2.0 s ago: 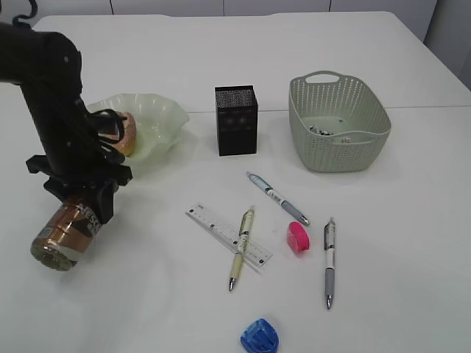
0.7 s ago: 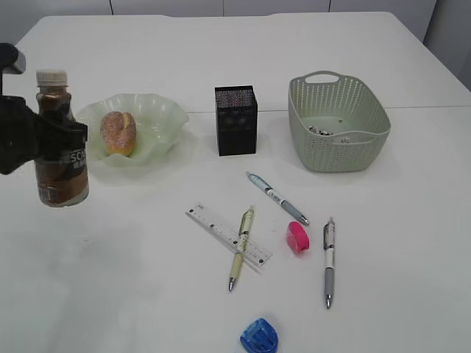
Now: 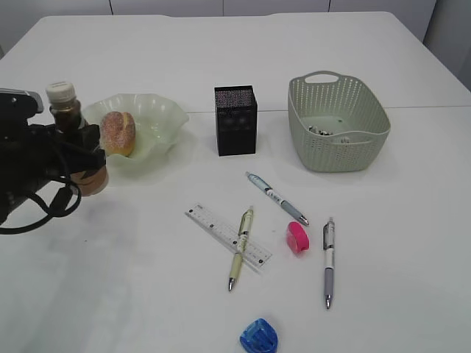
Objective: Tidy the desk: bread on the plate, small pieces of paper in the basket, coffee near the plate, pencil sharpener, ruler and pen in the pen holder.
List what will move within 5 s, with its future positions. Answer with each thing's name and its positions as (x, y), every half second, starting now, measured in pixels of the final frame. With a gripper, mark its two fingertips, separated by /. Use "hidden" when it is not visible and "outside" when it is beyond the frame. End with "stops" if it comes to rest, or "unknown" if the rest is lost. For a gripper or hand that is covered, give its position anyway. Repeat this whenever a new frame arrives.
brown coffee bottle: (80, 145) (87, 168) (90, 171) stops
robot's left gripper: (77, 129)/(98, 130) (86, 152)/(106, 154) (87, 156)/(109, 158) (81, 148)/(113, 151) (58, 111)/(94, 115) (1, 90)/(42, 92) outside outside outside stops
robot's right gripper: outside outside outside outside outside outside outside (454, 81)/outside (351, 171)/(392, 169) (300, 210)/(331, 205) (285, 222)/(313, 216)

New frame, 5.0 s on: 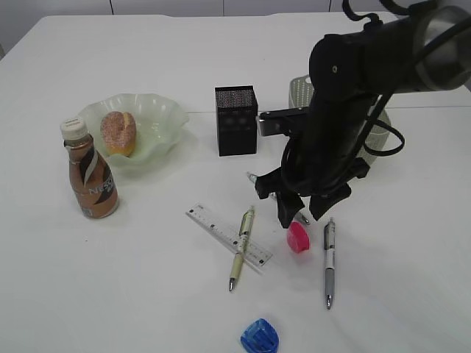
pink pencil sharpener: (297, 237) (297, 237) (298, 237) (298, 237) (298, 236) (285, 194) (263, 128) (246, 75) (238, 63) (232, 56) (229, 56)
robot's right gripper: (285, 222)/(313, 216) (283, 237)/(311, 230) (284, 245)/(311, 237) (286, 243)/(309, 236) (290, 240)/(302, 236) (281, 207)/(293, 204) (255, 124)/(268, 121) (239, 73)/(251, 71) (230, 48)/(241, 44) (225, 63)/(236, 59) (221, 50)/(232, 46)

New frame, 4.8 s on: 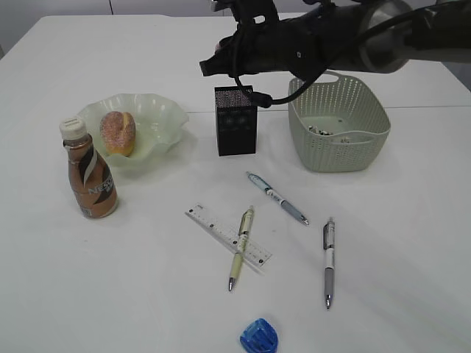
pink pencil sharpener: (228, 52) (231, 62) (233, 72) (232, 75) (232, 79) (232, 82) (232, 83) (232, 83) hidden hidden hidden
robot's right gripper: (221, 58)/(232, 54) (230, 52)/(241, 49) (229, 80)/(240, 77) (227, 76)/(237, 73) (227, 84)/(237, 81) (227, 89)/(237, 85) (227, 89)/(237, 85) (225, 89)/(238, 85) (224, 90)/(244, 83) (247, 53)/(272, 50) (273, 69)/(303, 69)

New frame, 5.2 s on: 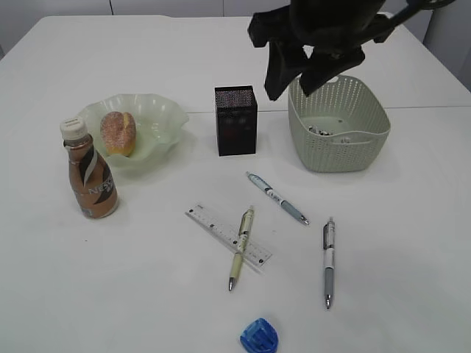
robot's right gripper: (271, 92)/(302, 89) (255, 90)/(288, 90) (262, 213)/(296, 198) (260, 279)/(294, 257) (260, 335)/(291, 312) (256, 338)/(287, 315) (247, 323)/(284, 297) (237, 333)/(273, 303) (245, 347)/(279, 316) outside/(280, 323) outside/(278, 323)

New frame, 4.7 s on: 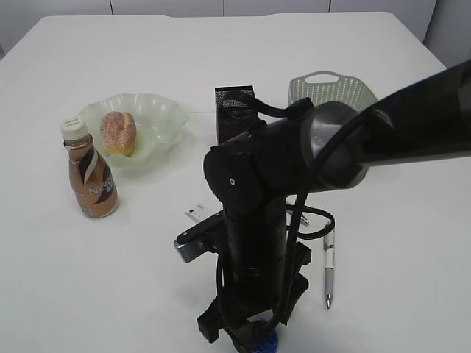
robot's right gripper: outside/(279, 323) outside/(278, 323) outside/(279, 327) outside/(277, 326) outside/(275, 324) outside/(281, 329) outside/(282, 328) outside/(280, 326) outside/(282, 330) outside/(278, 332) outside/(275, 334)

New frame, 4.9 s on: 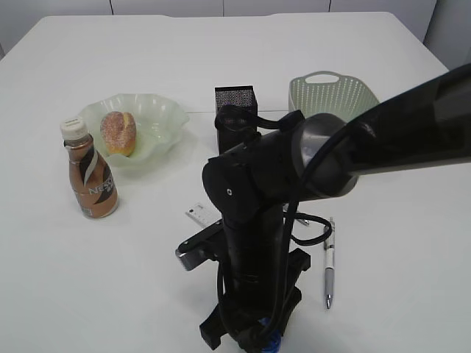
blue pencil sharpener: (263, 336) (256, 332) (239, 287) hidden hidden hidden hidden hidden hidden hidden hidden
robot's right gripper: outside/(275, 334) outside/(271, 335) (225, 305)/(249, 289) (218, 213)/(242, 199) (214, 143)/(238, 133) (239, 88)/(261, 80) (237, 70)/(257, 64) (229, 74)/(247, 68) (228, 84)/(245, 78) (224, 83)/(242, 77) (223, 92)/(240, 86)

